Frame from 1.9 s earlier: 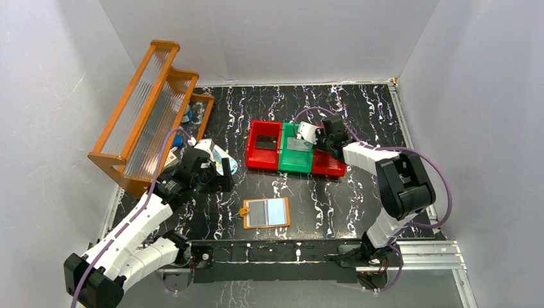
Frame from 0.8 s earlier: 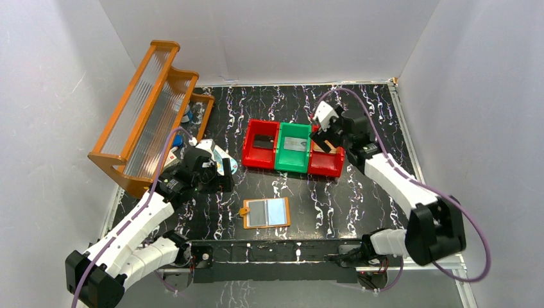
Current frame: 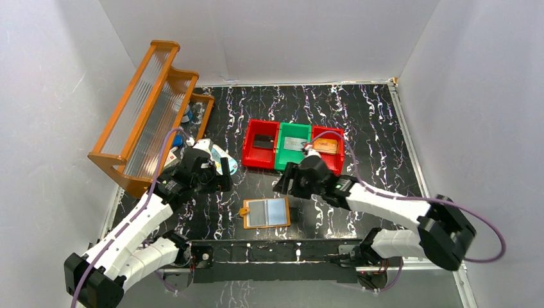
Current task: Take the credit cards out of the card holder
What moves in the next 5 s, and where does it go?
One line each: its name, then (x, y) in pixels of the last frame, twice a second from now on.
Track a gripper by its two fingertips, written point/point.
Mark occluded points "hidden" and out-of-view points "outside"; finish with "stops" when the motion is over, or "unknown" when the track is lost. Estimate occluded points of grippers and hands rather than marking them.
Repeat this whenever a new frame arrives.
robot's left gripper: (206, 184)/(231, 182) (199, 183)/(225, 179) (194, 183)/(221, 178) (194, 183)/(221, 178) (195, 184)/(221, 178) (195, 184)/(221, 179) (207, 185)/(232, 182) (235, 209)/(248, 206) (239, 208)/(246, 206) (212, 194)/(223, 188) (208, 195)/(219, 189)
robot's right gripper: (274, 189)/(288, 192) (250, 205)/(267, 203) (251, 210)/(268, 208) (247, 212)/(265, 209) (248, 213)/(265, 209) (250, 212)/(264, 210) (248, 208)/(260, 209) (249, 207)/(259, 210) (247, 207)/(259, 210) (239, 210)/(257, 208) (240, 212)/(257, 208)

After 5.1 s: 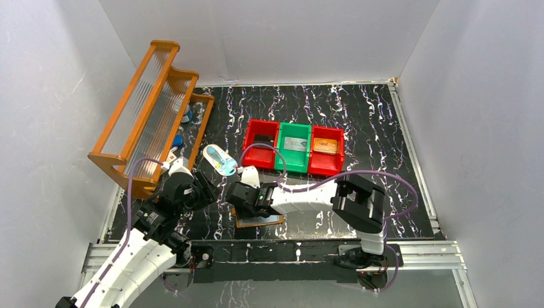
robot's left gripper: (208, 195)/(220, 189) (224, 202)/(236, 197) (240, 213)/(247, 211) (248, 219)/(254, 217) (258, 213)/(264, 212) (276, 210)/(283, 210) (256, 201)/(268, 202) (255, 205)/(269, 205) (261, 204)/(273, 203) (265, 206)/(271, 206) (267, 206)/(268, 206)
robot's right gripper: (241, 212)/(257, 208) (243, 208)/(257, 208) (243, 206)/(255, 208) (241, 202)/(256, 206) (254, 198)/(273, 202) (277, 193)/(296, 201) (277, 201)/(287, 205) (276, 204)/(284, 208) stops

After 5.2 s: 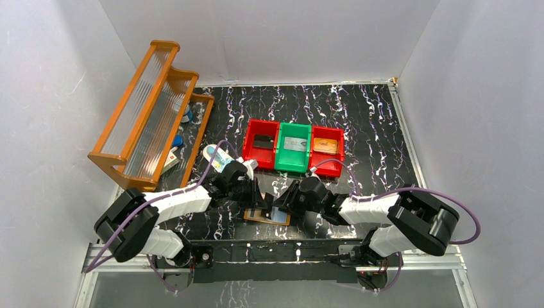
black card: (267, 206) (257, 201) (251, 188) (256, 194) (258, 194) (261, 192) (263, 192) (264, 191) hidden hidden hidden
robot's left gripper: (265, 206)/(266, 205) (252, 199)/(254, 199) (248, 190)/(249, 190) (254, 195)/(255, 195) (256, 194)/(256, 194) (258, 193)/(259, 193) (258, 194)/(260, 194) (224, 175)/(245, 175) (198, 174)/(224, 173) (193, 175)/(219, 173) (192, 175)/(219, 173)
robot's right gripper: (274, 204)/(280, 208) (274, 201)/(287, 206) (264, 195)/(274, 197) (257, 195)/(261, 196) (264, 198)/(264, 198) (262, 196)/(262, 196) (262, 194)/(262, 194) (262, 181)/(262, 181) (260, 154)/(260, 154) (261, 138)/(261, 138) (269, 138)/(269, 138)

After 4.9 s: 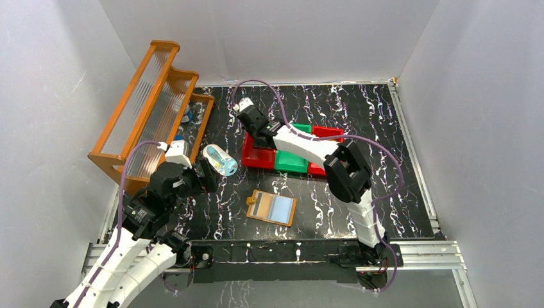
robot's left gripper: (193, 175)/(219, 173) (192, 175)/(219, 173) (192, 176)/(219, 174) (192, 176)/(219, 174) (192, 176)/(219, 174) (193, 176)/(219, 174) (193, 176)/(219, 174) (198, 177)/(224, 176) (232, 195)/(250, 195) (240, 202)/(255, 201) (245, 202)/(259, 203)
robot's right gripper: (264, 135)/(264, 135) (269, 137)/(269, 137) (269, 145)/(272, 141) (269, 147)/(273, 139) (270, 145)/(270, 145) (269, 143)/(269, 142) (268, 147)/(273, 136) (265, 159)/(277, 156) (261, 197)/(266, 200) (260, 201)/(265, 204) (262, 202)/(267, 206)

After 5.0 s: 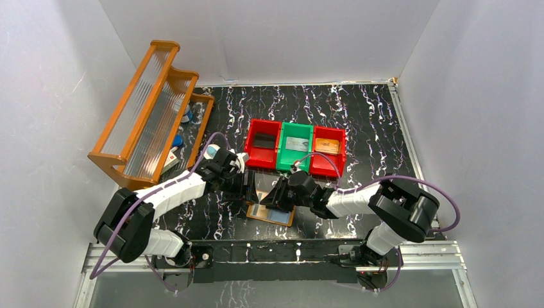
gold card with black stripe: (263, 205) (263, 206) (264, 206) (264, 206) (266, 207) (269, 209) (277, 212) stops
robot's left gripper: (243, 201)/(258, 201) (247, 204)/(259, 205) (248, 204)/(258, 205) (251, 205)/(254, 206) (252, 206)/(254, 206) (254, 207)/(255, 207) (253, 207)/(255, 207) (249, 210)/(250, 210) (237, 207)/(251, 208) (260, 198)/(273, 201) (267, 211)/(277, 214)
robot's right gripper: (261, 201)/(266, 205) (263, 202)/(268, 206) (266, 204)/(271, 207) (266, 206)/(268, 208) (267, 207)/(267, 207) (271, 208)/(271, 208) (280, 213)/(281, 213) stops

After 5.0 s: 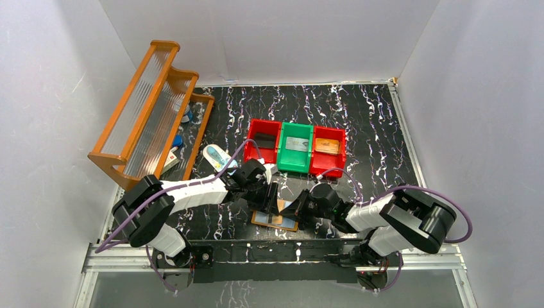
orange card holder: (276, 214) (276, 214) (276, 214) (276, 214) (276, 214) (276, 214) (276, 214) (271, 212) (266, 210) stops
gold card with black stripe: (278, 213) (278, 213) (279, 213) (280, 213) (280, 213) (283, 214) (284, 214) (290, 212) (298, 208) (305, 187) hidden
robot's left gripper: (268, 212)/(278, 214) (270, 211)/(275, 212) (271, 211)/(276, 212) (270, 211)/(275, 212) (269, 211)/(273, 211) (269, 210)/(273, 211) (270, 211)/(273, 211) (261, 207)/(265, 208) (246, 197)/(258, 200) (226, 191)/(247, 193) (206, 178)/(232, 178)
robot's right gripper: (281, 213)/(281, 213) (283, 212)/(283, 213) (286, 213)/(287, 214) (285, 214)/(285, 214) (285, 215)/(285, 215) (288, 215)/(289, 216) (285, 214)/(285, 214) (294, 212)/(294, 212) (302, 208)/(302, 208) (309, 182)/(309, 182) (330, 159)/(330, 159)

